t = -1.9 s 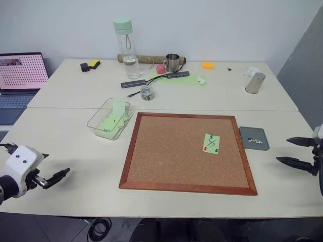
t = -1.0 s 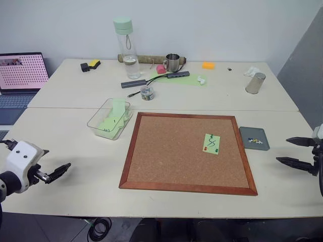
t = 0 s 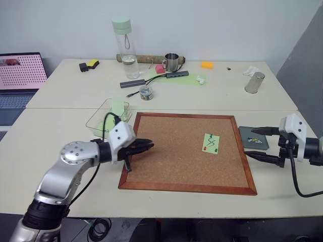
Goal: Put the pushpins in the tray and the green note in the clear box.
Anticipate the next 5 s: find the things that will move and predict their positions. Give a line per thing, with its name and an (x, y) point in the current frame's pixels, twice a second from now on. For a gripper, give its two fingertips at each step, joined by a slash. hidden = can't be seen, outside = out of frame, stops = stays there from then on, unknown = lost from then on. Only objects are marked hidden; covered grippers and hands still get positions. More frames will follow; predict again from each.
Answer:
green pushpin: (211, 136) (211, 136) (211, 136) (211, 135) (211, 132) (211, 128) (243, 129) (253, 133) hidden hidden (256, 133)
left gripper: (154, 145)/(152, 141) (185, 146)/(184, 145) (185, 147)/(184, 145) (184, 148)/(183, 146) stops
right gripper: (244, 152)/(251, 131) (220, 139)/(229, 121) (215, 137)/(220, 127) (210, 135)/(211, 132) (209, 132)/(210, 130) (210, 128)/(210, 126) (242, 129)/(242, 127) (249, 131)/(256, 126) (222, 145)/(228, 133) (212, 152)/(217, 140) (212, 151)/(213, 149)

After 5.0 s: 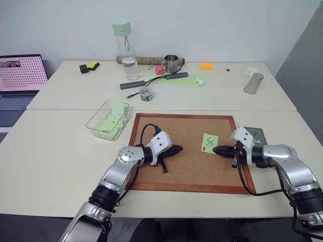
green note marked SS: (210, 143) (210, 144) (209, 144) (209, 144) (209, 144) (209, 144) (209, 144) (208, 133) (202, 129) (197, 129) (195, 129)
green pushpin: (215, 150) (217, 140) (236, 135) (251, 135) (253, 134) (254, 134) (254, 134) (254, 134) hidden hidden hidden
red pushpin: (204, 148) (204, 148) (204, 148) (204, 148) (204, 148) (204, 148) (203, 149) (202, 141) (198, 140) (194, 141) (192, 141)
left gripper: (183, 149)/(182, 147) (183, 149)/(182, 147) (183, 149)/(182, 147) (183, 149)/(182, 147) (183, 149)/(182, 148) (183, 149)/(182, 148) (182, 149)/(181, 148) (182, 144)/(180, 142) (192, 137)/(185, 136) (199, 129)/(196, 128) (199, 128)/(198, 128)
right gripper: (212, 151)/(213, 149) (215, 141)/(216, 139) (235, 134)/(236, 133) (237, 138)/(242, 133) (213, 148)/(220, 136) (202, 152)/(207, 141) (201, 150)/(203, 147) (201, 141)/(201, 139) (196, 140)/(196, 138) (192, 142)/(192, 139) (190, 142)/(191, 140)

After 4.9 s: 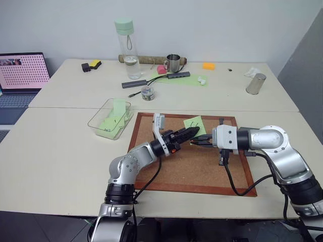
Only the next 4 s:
green note marked SS: (195, 129) (195, 130) (191, 132) (183, 132) (173, 129) (163, 126) (128, 114) (111, 114) (110, 121)
red pushpin: (192, 142) (191, 141) (214, 128) (242, 128) (248, 132) (253, 136) (254, 136) (254, 136) hidden
left gripper: (199, 128)/(198, 128) (198, 129)/(196, 128) (194, 130)/(192, 129) (186, 130)/(184, 129) (176, 127)/(174, 126) (166, 124)/(165, 123) (131, 107)/(127, 106) (113, 104)/(103, 98) (104, 119)/(87, 107)
right gripper: (190, 143)/(191, 140) (189, 142)/(190, 139) (213, 128)/(214, 126) (236, 125)/(238, 120) (228, 123)/(234, 108) (221, 122)/(230, 97) (207, 125)/(213, 99) (206, 129)/(211, 102) (218, 131)/(225, 105)

